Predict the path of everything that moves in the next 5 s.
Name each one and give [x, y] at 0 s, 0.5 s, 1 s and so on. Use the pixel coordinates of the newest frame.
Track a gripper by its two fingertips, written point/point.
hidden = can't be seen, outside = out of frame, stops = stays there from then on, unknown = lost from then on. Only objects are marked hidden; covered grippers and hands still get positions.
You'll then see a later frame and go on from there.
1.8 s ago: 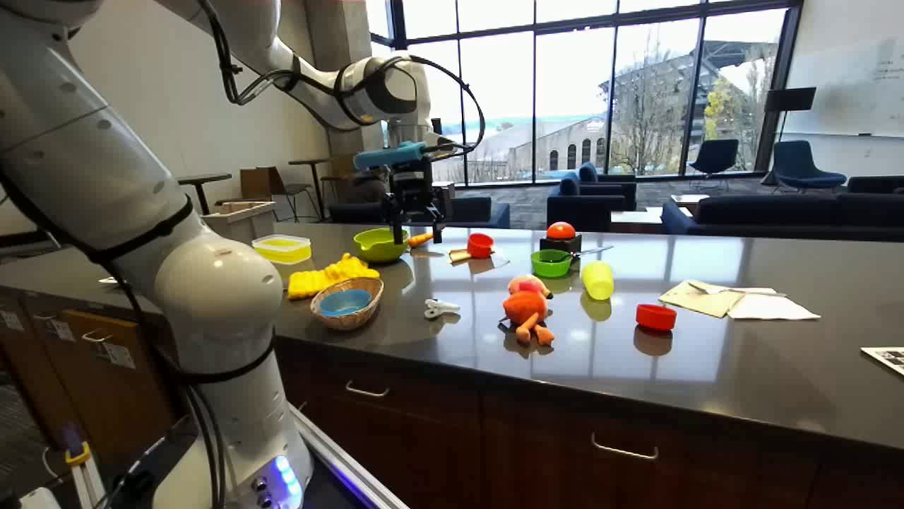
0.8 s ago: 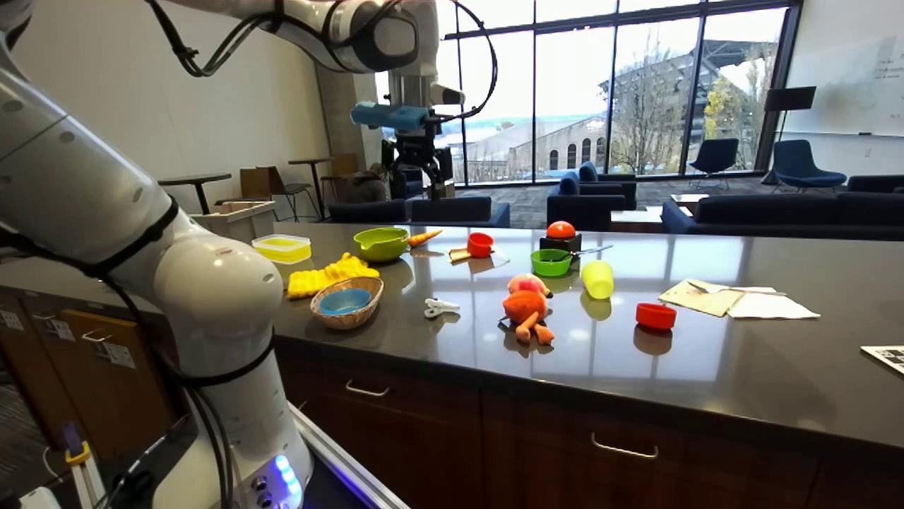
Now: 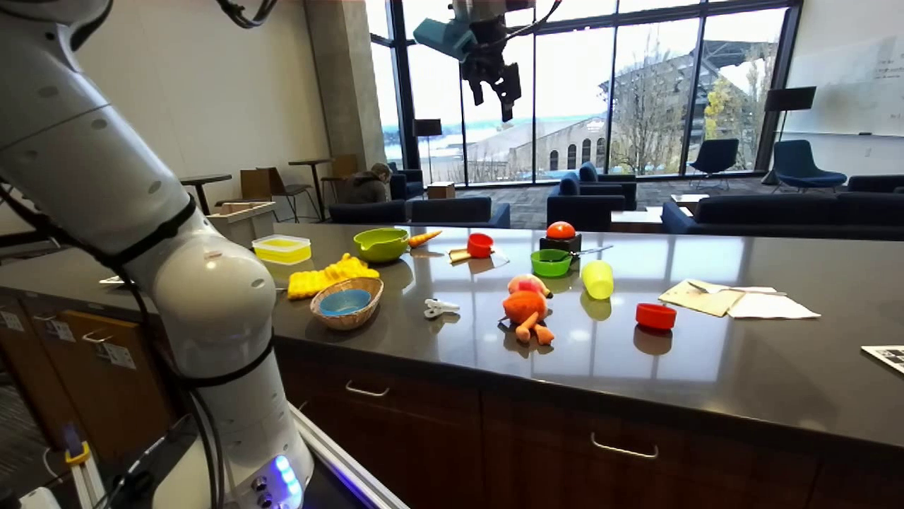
gripper: [508, 124]/[482, 110] [526, 172]/[509, 160] [451, 231]/[435, 222] [393, 249]/[375, 244] [423, 255]/[399, 254] [458, 257]/[431, 254] [462, 266]/[438, 267] [462, 266]/[438, 268] [423, 298]/[398, 305] [415, 310]/[387, 328] [420, 306]/[395, 325]

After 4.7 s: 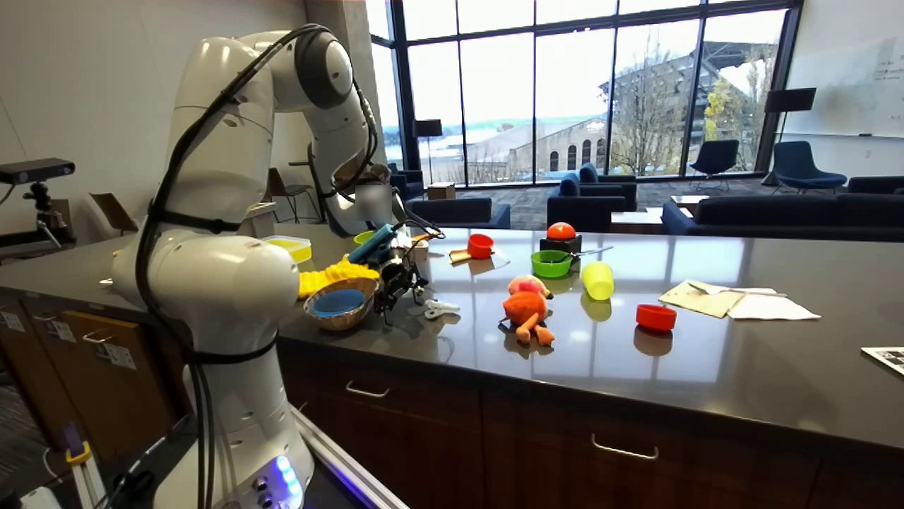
gripper: [419, 307]/[391, 326] [419, 304]/[395, 323] [423, 283]/[403, 299] [408, 285]/[383, 299] [405, 281]/[379, 293] [411, 220]/[390, 225] [410, 196]/[391, 200] [382, 132]/[369, 128] [359, 130]/[354, 124] [349, 124]/[350, 118] [352, 121]/[354, 113]

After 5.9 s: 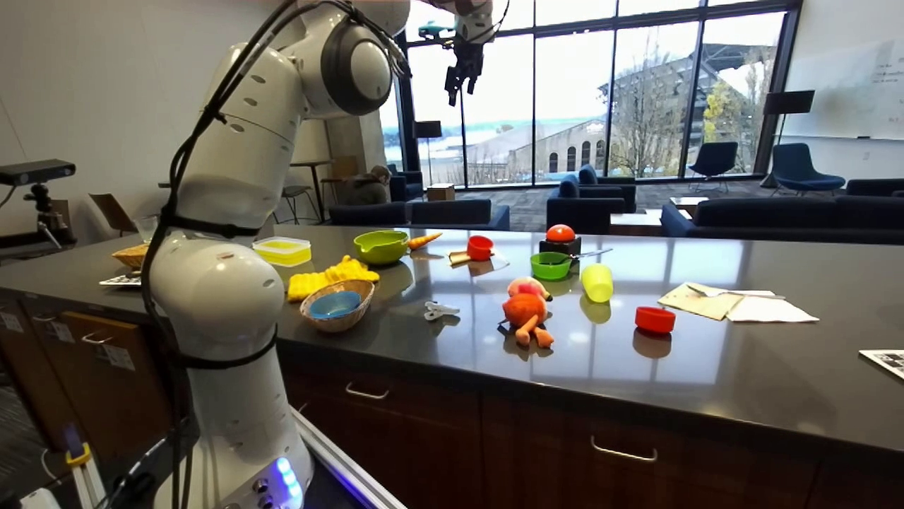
gripper: [452, 105]/[468, 93] [467, 123]/[491, 117] [471, 141]/[500, 140] [475, 154]/[505, 158] [498, 157]/[529, 162] [480, 149]/[509, 148] [463, 166]/[493, 168] [473, 178]/[503, 184] [471, 175]/[500, 184] [483, 200]/[509, 216] [481, 201]/[506, 222]

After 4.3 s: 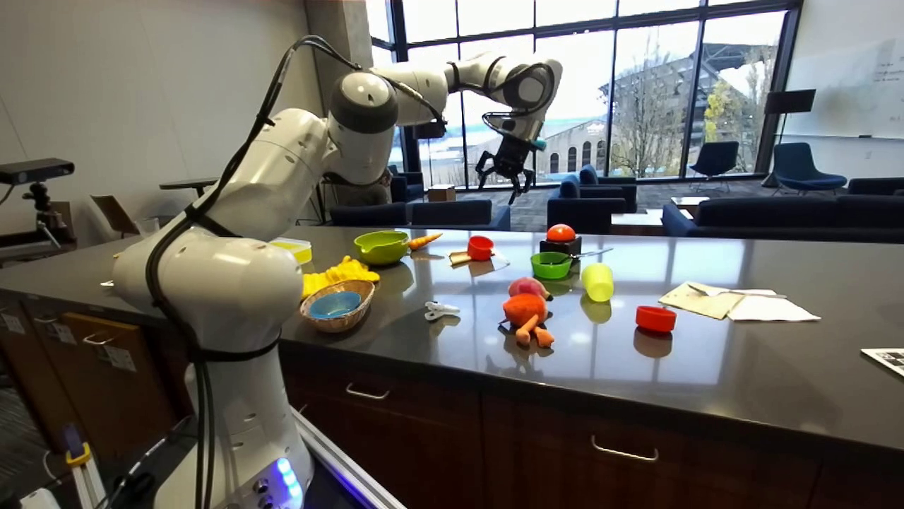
gripper: [479, 190]/[508, 203] [484, 202]/[508, 221] [465, 198]/[487, 222] [466, 189]/[489, 210] [511, 232]/[534, 252] [531, 261]/[551, 285] [506, 270]/[520, 297] [487, 266]/[497, 294] [481, 274]/[486, 289] [481, 276]/[484, 286] [504, 294]/[510, 319]

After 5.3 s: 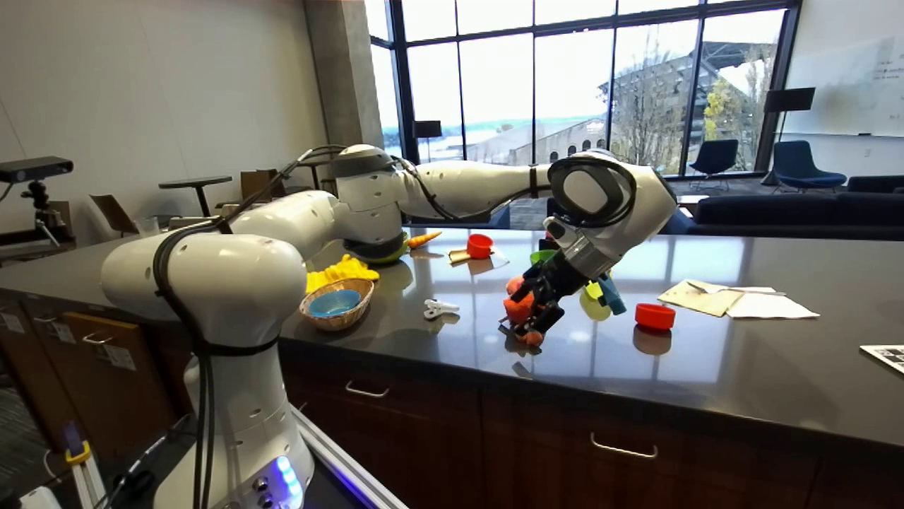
gripper: [513, 303]/[517, 333] [512, 302]/[515, 332] [514, 302]/[517, 334] [507, 311]/[516, 343] [484, 309]/[497, 337] [489, 299]/[496, 328] [511, 309]/[514, 344] [527, 324]/[529, 360] [533, 339]/[533, 358] [533, 334]/[533, 357] [534, 346]/[534, 353]

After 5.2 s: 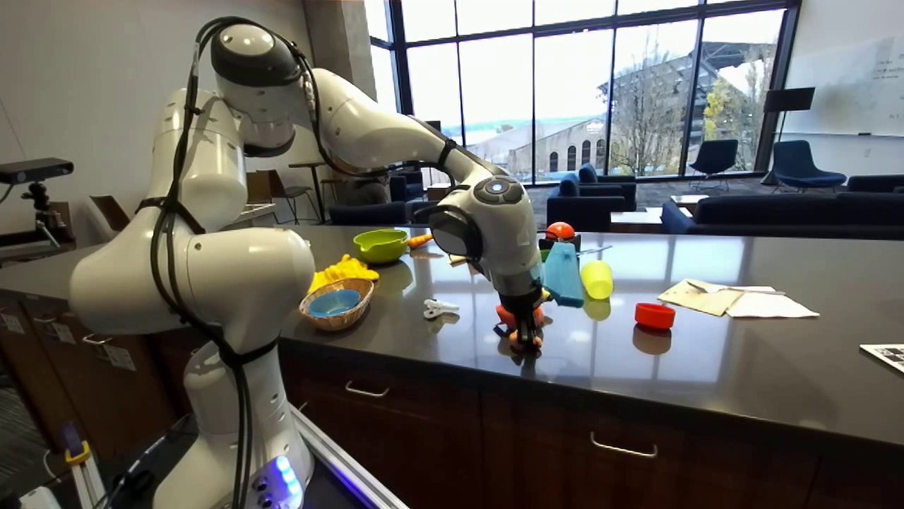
orange and pink plush toy: [523, 310] [499, 292] [496, 286] [500, 297] [423, 267] [376, 234] [413, 213] [449, 206] [449, 211] [397, 239] [427, 307]
gripper: [530, 343]/[530, 347] [506, 281]/[508, 285] [499, 257]/[500, 261] [518, 261]/[519, 267] [425, 219]/[427, 223] [362, 187]/[364, 189] [404, 157]/[407, 159] [462, 144]/[464, 145] [437, 148]/[439, 147] [399, 164]/[402, 162] [416, 248]/[427, 256]

